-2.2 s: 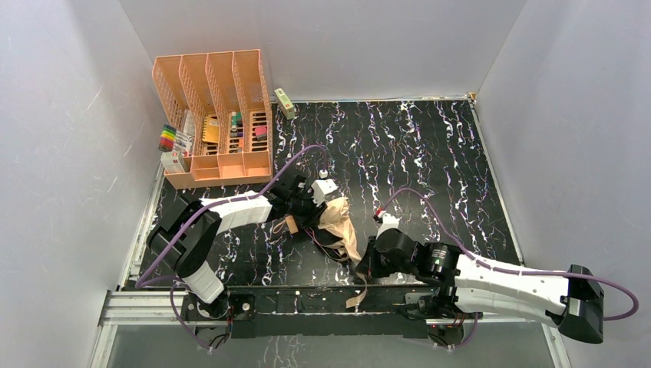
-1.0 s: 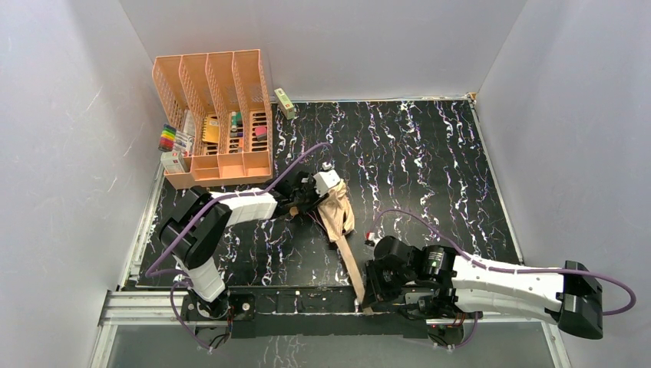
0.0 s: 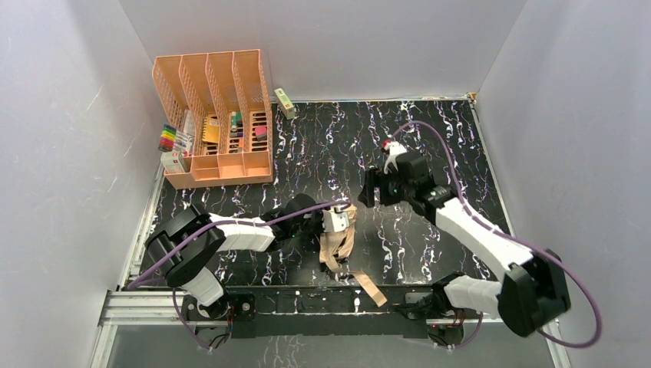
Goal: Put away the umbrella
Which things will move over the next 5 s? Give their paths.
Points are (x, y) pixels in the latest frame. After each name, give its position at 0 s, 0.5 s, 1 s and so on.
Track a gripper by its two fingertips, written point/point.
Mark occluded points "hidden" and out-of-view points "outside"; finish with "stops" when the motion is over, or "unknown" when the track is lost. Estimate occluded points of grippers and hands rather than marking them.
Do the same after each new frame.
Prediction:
robot's left gripper: (322, 212)/(324, 220) (323, 214)/(324, 223) (324, 216)/(325, 225) (323, 217)/(324, 226) (316, 207)/(322, 223) (280, 194)/(299, 210) (294, 187)/(312, 205) (312, 205)/(325, 225) (310, 217)/(319, 236) (314, 225)/(318, 233) (308, 219)/(312, 228)
robot's right gripper: (359, 197)/(380, 192) (341, 202)/(352, 189) (338, 225)/(344, 211) (337, 227)/(339, 219) (333, 229)/(336, 219) (332, 225)/(334, 214) (334, 227)/(334, 216) (335, 227)/(335, 217) (334, 227)/(334, 217) (335, 227)/(335, 217) (342, 235)/(343, 215)

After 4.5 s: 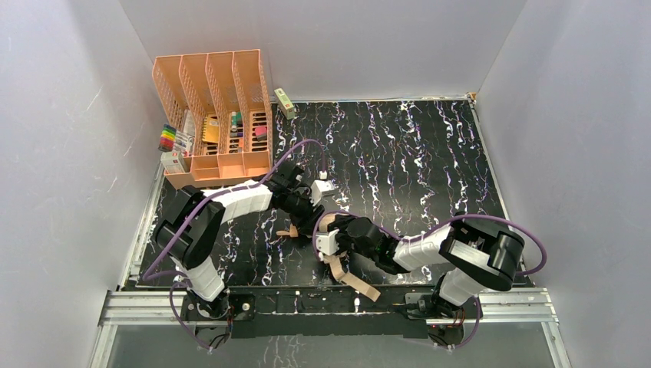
robot's left gripper: (314, 225)/(318, 233) (310, 222)/(315, 232) (308, 216)/(312, 227) (307, 216)/(310, 228) (305, 214)/(308, 226) (308, 214)/(310, 225) (305, 215)/(308, 228) (296, 197)/(313, 221) (269, 192)/(297, 209) (295, 180)/(317, 197) (317, 194)/(329, 215)
robot's right gripper: (335, 227)/(335, 217) (340, 233)/(340, 215) (343, 223)/(355, 204) (350, 198)/(369, 182) (329, 211)/(334, 192) (328, 229)/(329, 213) (327, 227)/(328, 219) (331, 223)/(333, 213) (333, 221)/(335, 210) (341, 220)/(342, 210) (341, 221)/(342, 211)

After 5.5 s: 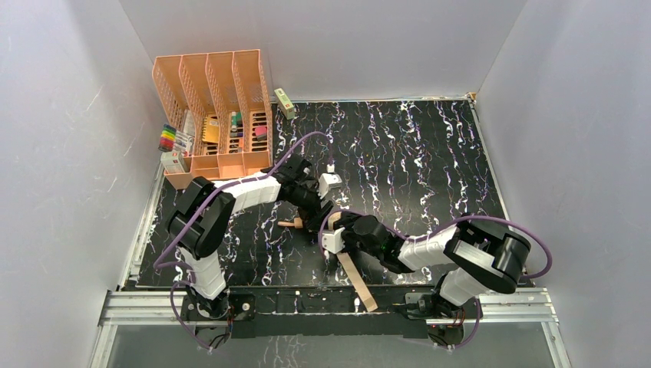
beige folding umbrella: (323, 226) (323, 225) (323, 219) (324, 216) (324, 217) (324, 219) (324, 220) (324, 220) (325, 217) stops
robot's left gripper: (322, 218)/(328, 231) (324, 224)/(326, 229) (315, 215)/(317, 221) (317, 213)/(320, 219) (319, 214)/(321, 221) (320, 215)/(321, 222) (320, 216)/(322, 223) (316, 216)/(319, 226) (301, 200)/(314, 215) (278, 194)/(297, 204) (293, 184)/(310, 197)
robot's right gripper: (341, 224)/(341, 214) (343, 229)/(343, 215) (353, 220)/(363, 200) (372, 188)/(392, 176) (342, 199)/(349, 181) (333, 216)/(334, 196) (332, 217)/(331, 203) (329, 218)/(329, 209) stops

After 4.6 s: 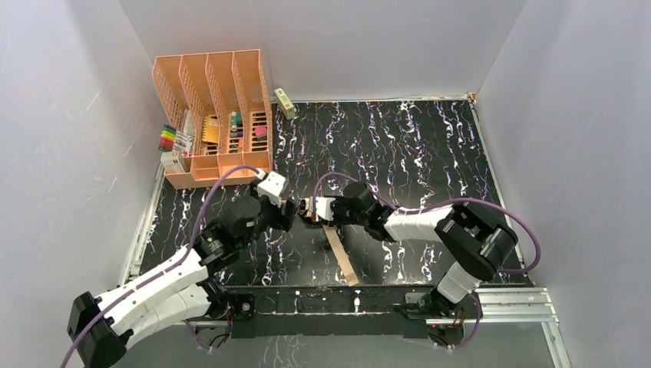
beige folding umbrella: (325, 213) (323, 212) (322, 212) (323, 214) (324, 217) (326, 220) (329, 223) (333, 227) (337, 231) stops
robot's left gripper: (278, 194)/(298, 205) (292, 184)/(309, 197) (304, 197)/(316, 213) (313, 204)/(324, 221) (314, 213)/(320, 223) (318, 219)/(322, 225) (321, 218)/(324, 225) (321, 217)/(324, 225) (324, 218)/(327, 226) (326, 223)/(328, 230) (326, 225)/(328, 231)
robot's right gripper: (329, 213)/(330, 204) (329, 216)/(329, 209) (330, 219)/(330, 213) (331, 222)/(330, 217) (331, 223)/(330, 219) (336, 238)/(336, 219) (358, 217)/(371, 201) (371, 192)/(389, 183) (348, 189)/(362, 176) (345, 206)/(352, 190) (345, 222)/(350, 207)

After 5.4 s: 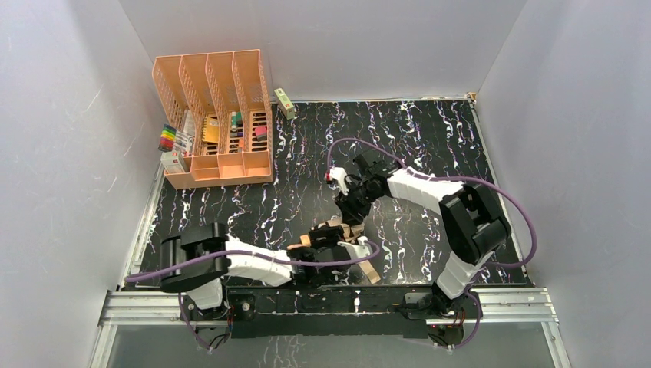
robot's left gripper: (326, 226)/(334, 243) (312, 215)/(332, 238) (295, 198)/(316, 212) (318, 197)/(331, 211) (323, 221)/(332, 235) (324, 230)/(330, 239) (325, 231)/(330, 238) (323, 224)/(329, 232) stops
robot's right gripper: (344, 226)/(347, 217) (345, 227)/(348, 217) (343, 228)/(347, 218) (344, 231)/(347, 221) (345, 231)/(347, 222) (345, 231)/(347, 222) (351, 241)/(357, 221) (352, 235)/(368, 226) (369, 245)/(384, 250) (367, 245)/(382, 250) (370, 244)/(379, 247)

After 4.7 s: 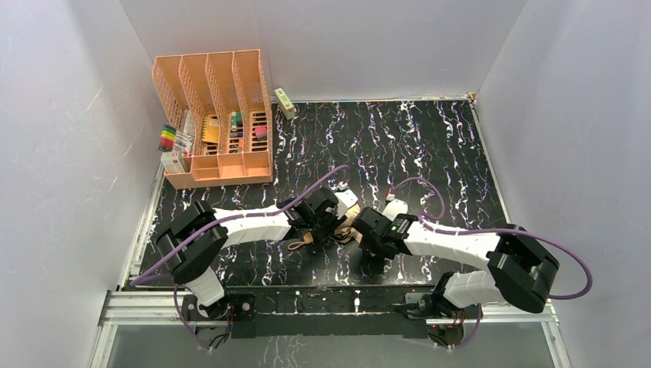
robot's right gripper: (366, 244)/(381, 250) (372, 245)/(378, 246) (368, 246)/(368, 246) (354, 262)/(354, 262) (365, 263)/(365, 263) (365, 266)/(365, 266) (366, 266)/(378, 268) (381, 221)/(392, 223) (352, 198)/(367, 185) (333, 206)/(335, 187) (339, 220)/(340, 204)

